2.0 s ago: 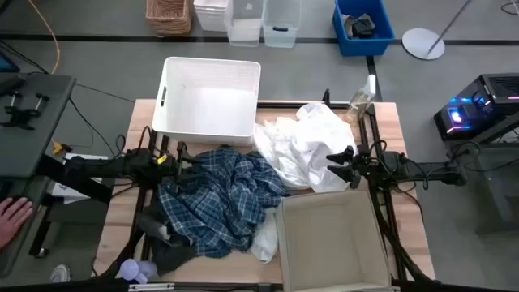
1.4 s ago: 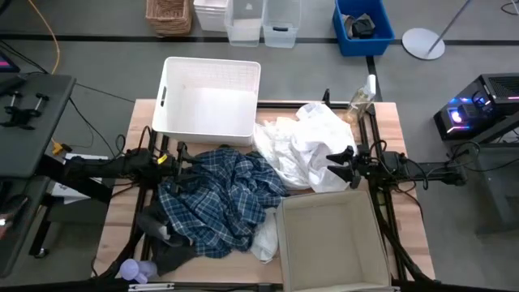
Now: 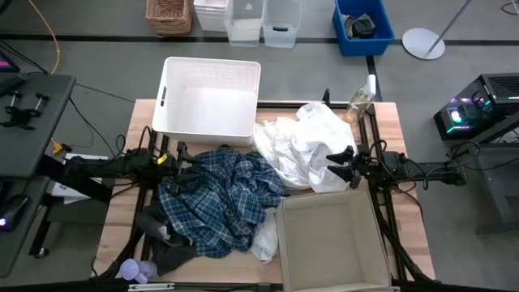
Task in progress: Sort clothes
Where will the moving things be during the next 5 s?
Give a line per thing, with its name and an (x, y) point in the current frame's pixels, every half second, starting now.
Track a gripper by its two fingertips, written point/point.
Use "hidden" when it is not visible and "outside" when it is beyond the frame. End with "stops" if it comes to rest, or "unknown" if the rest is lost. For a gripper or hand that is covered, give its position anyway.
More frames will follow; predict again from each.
blue plaid shirt: (221, 200) (221, 200) (221, 200) (221, 200) (221, 200) (221, 200) (221, 200) (223, 190) (229, 166) (216, 102) (210, 96)
robot's left gripper: (204, 164)/(203, 176) (204, 163)/(203, 176) (198, 156)/(193, 169) (228, 154)/(223, 167) (243, 163)/(239, 174) (239, 177)/(232, 188) (217, 187)/(212, 202) (224, 185)/(220, 200) (229, 167)/(229, 167) (178, 29)/(178, 29) (205, 68)/(205, 69)

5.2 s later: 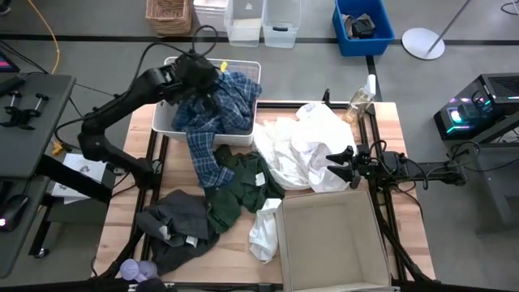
robot's left gripper: (208, 75)/(211, 80) (205, 69)/(217, 82) (194, 138)/(202, 150) (180, 160)/(194, 163) (194, 159)/(207, 162) (227, 163)/(228, 163) (197, 80)/(197, 80) (201, 88)/(205, 92) (188, 69)/(202, 78) (211, 97)/(220, 103) (208, 166)/(213, 180)

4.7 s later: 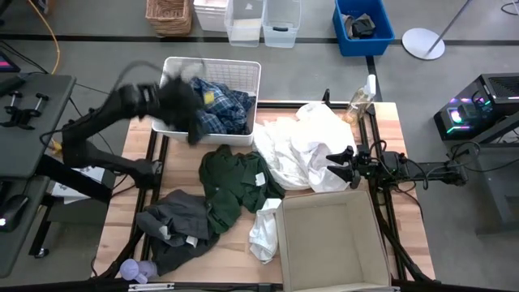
dark green shirt: (237, 185) (237, 185) (237, 185) (235, 175) (224, 127) (213, 78) (205, 46) (208, 82) (210, 104) stops
robot's left gripper: (201, 121)/(209, 132) (215, 171)/(219, 185) (230, 167)/(233, 181) (226, 175)/(227, 188) (236, 178)/(236, 179) (206, 73)/(207, 75) (199, 61)/(200, 62) (199, 115)/(200, 116) (205, 101)/(214, 107) (206, 114)/(211, 121) (182, 187)/(181, 202)

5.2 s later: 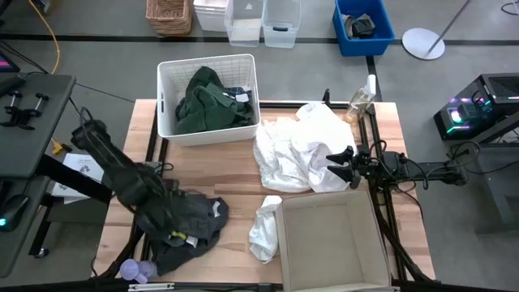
dark green shirt: (212, 104) (212, 104) (212, 104) (212, 104) (212, 105) (212, 106) (212, 106) (208, 114) (202, 126) stops
dark gray garment: (181, 228) (195, 221) (209, 214) (214, 186) (214, 143) (213, 101) (211, 102) (205, 112) (197, 122) stops
white plastic basket: (208, 99) (208, 99) (208, 99) (208, 99) (208, 99) (208, 99) (208, 99) (203, 109) (195, 122) stops
robot's left gripper: (177, 206)/(174, 221) (187, 217)/(185, 230) (199, 214)/(199, 214) (224, 152)/(224, 152) (152, 14)/(152, 14) (208, 66)/(208, 66) (211, 101)/(211, 101) (195, 133)/(195, 133) (196, 129)/(198, 132) (203, 101)/(209, 112) (227, 115)/(227, 125)

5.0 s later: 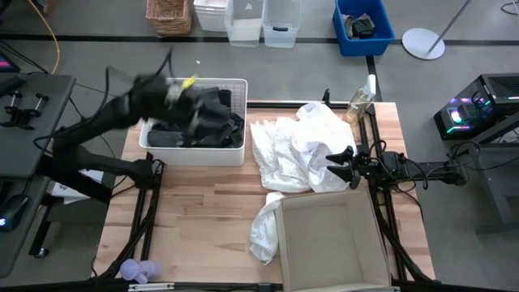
large white shirt: (324, 147) (324, 147) (324, 147) (324, 147) (324, 147) (324, 147) (323, 143) (331, 127) (381, 136) (350, 213) (340, 223)
robot's left gripper: (227, 115)/(227, 125) (224, 148)/(221, 157) (209, 107)/(207, 113) (205, 99)/(206, 105) (205, 100)/(206, 107) (205, 100)/(208, 109) (205, 100)/(208, 109) (198, 90)/(202, 98) (199, 91)/(202, 98) (196, 88)/(198, 92) (200, 93)/(201, 98)
robot's right gripper: (327, 167)/(326, 158) (327, 167)/(326, 158) (357, 139)/(349, 132) (349, 116)/(355, 107) (331, 125)/(342, 115) (324, 151)/(334, 139) (323, 145)/(325, 142) (350, 80)/(350, 80) (461, 146)/(461, 146) outside (336, 262)/(336, 262)

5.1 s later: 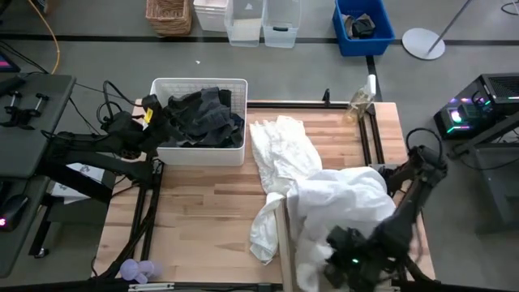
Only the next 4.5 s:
large white shirt: (339, 221) (345, 226) (345, 226) (345, 226) (345, 226) (345, 226) (334, 224) (325, 222) (323, 231) (327, 236)
beige fabric bin: (332, 243) (332, 243) (332, 243) (332, 243) (332, 243) (332, 243) (326, 242) (322, 241) stops
small white cloth: (265, 230) (265, 230) (265, 230) (265, 230) (265, 230) (265, 230) (260, 235) stops
robot's left gripper: (201, 93)/(201, 99) (202, 94)/(202, 100) (205, 98)/(206, 105) (205, 99)/(205, 105) (205, 103)/(203, 109) (207, 105)/(205, 112) (204, 103)/(204, 110) (202, 97)/(202, 103) stops
robot's right gripper: (329, 261)/(329, 261) (331, 279)/(334, 270) (317, 211)/(326, 200) (336, 177)/(347, 171) (356, 173)/(369, 177) (350, 181)/(362, 184) (331, 171)/(331, 171) (318, 227)/(318, 227) (321, 250)/(321, 250) (322, 263)/(322, 263)

